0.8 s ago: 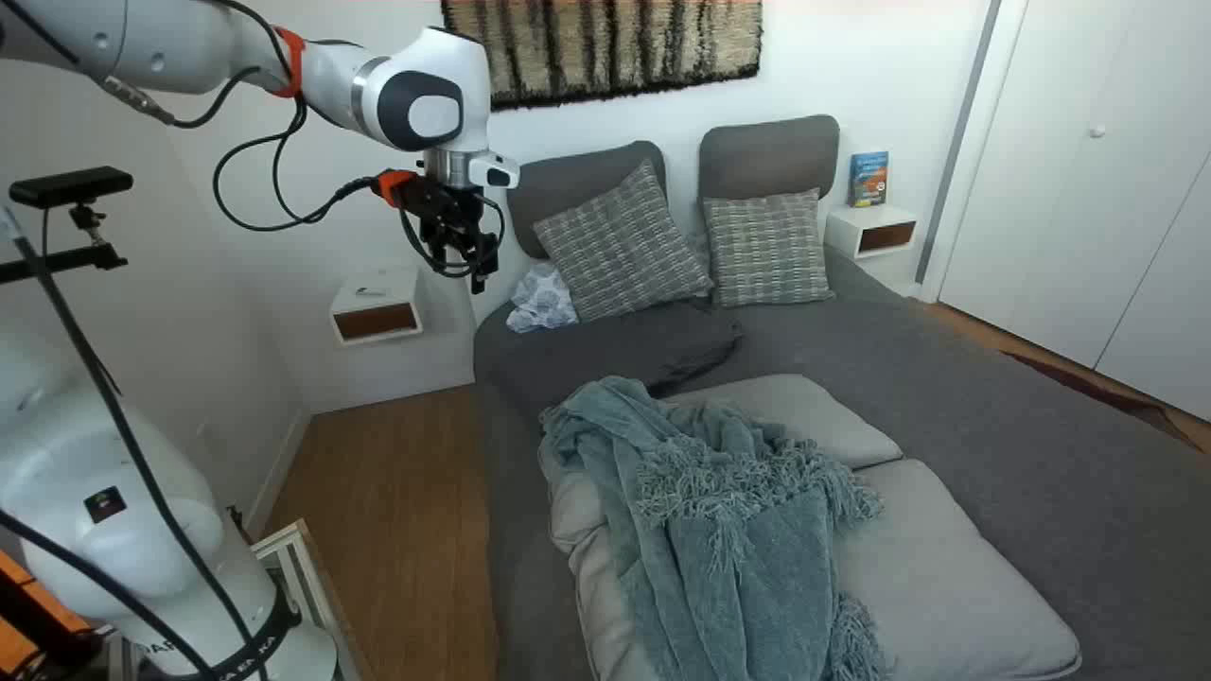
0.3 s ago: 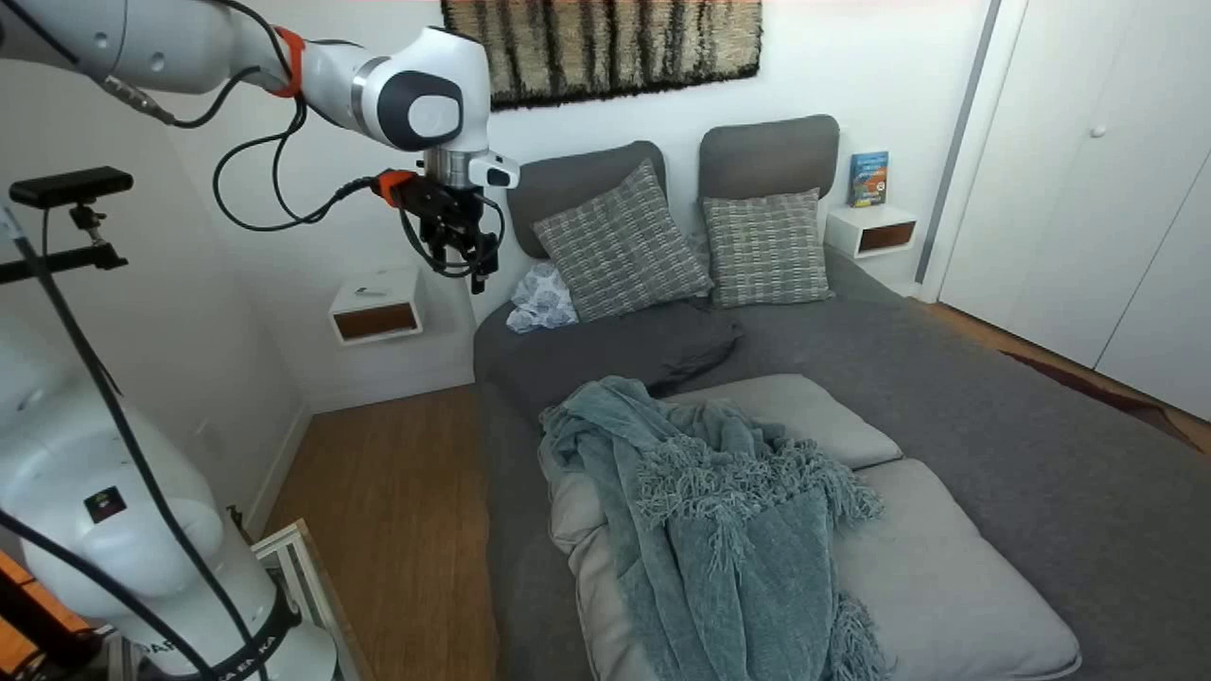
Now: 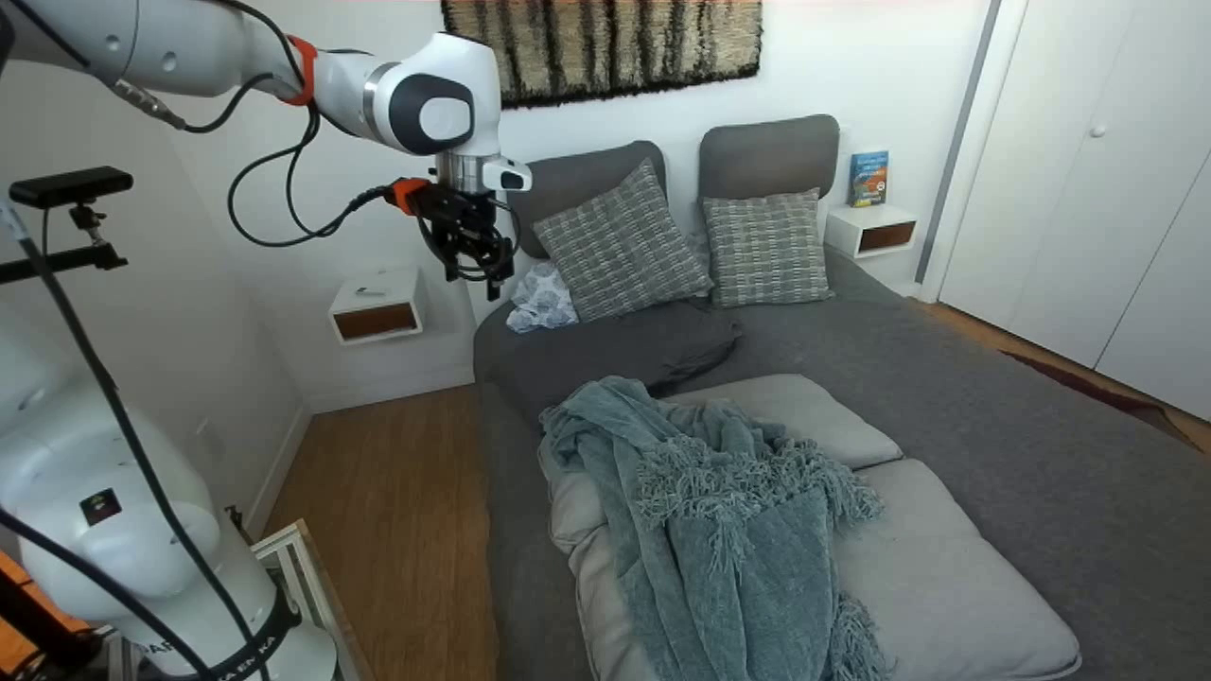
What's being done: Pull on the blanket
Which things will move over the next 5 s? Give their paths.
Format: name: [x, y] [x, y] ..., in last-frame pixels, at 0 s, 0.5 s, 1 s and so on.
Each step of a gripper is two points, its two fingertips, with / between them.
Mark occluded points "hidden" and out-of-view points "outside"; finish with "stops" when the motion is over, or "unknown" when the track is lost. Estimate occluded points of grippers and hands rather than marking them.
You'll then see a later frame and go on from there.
gripper: [494, 299]/[457, 282] [569, 334]/[522, 324] [625, 376]/[577, 370] [666, 424]/[622, 409] [673, 478]/[642, 451] [679, 498]/[656, 465] [685, 507]/[666, 475] [698, 539]/[687, 511] [706, 539]/[702, 528] [696, 521]/[695, 517] [637, 532]/[637, 528]

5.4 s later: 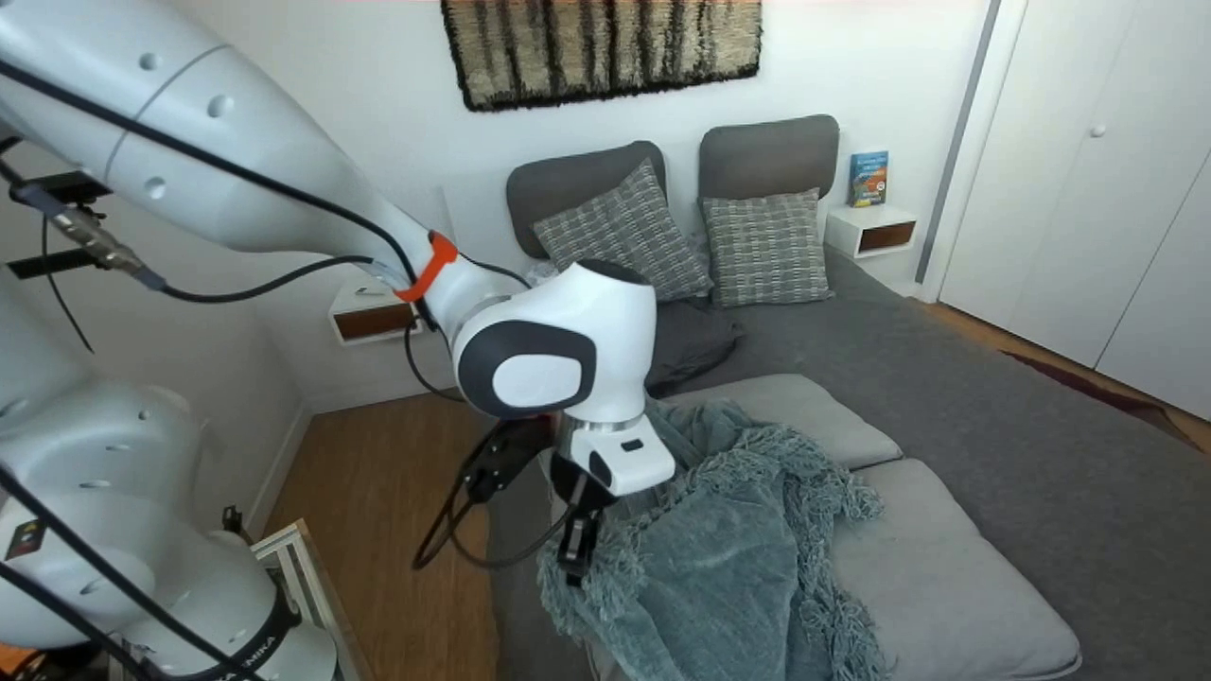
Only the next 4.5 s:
gripper: [577, 586]/[579, 580] [509, 675]/[515, 668] outside outside outside outside outside outside outside [573, 560]/[649, 556]

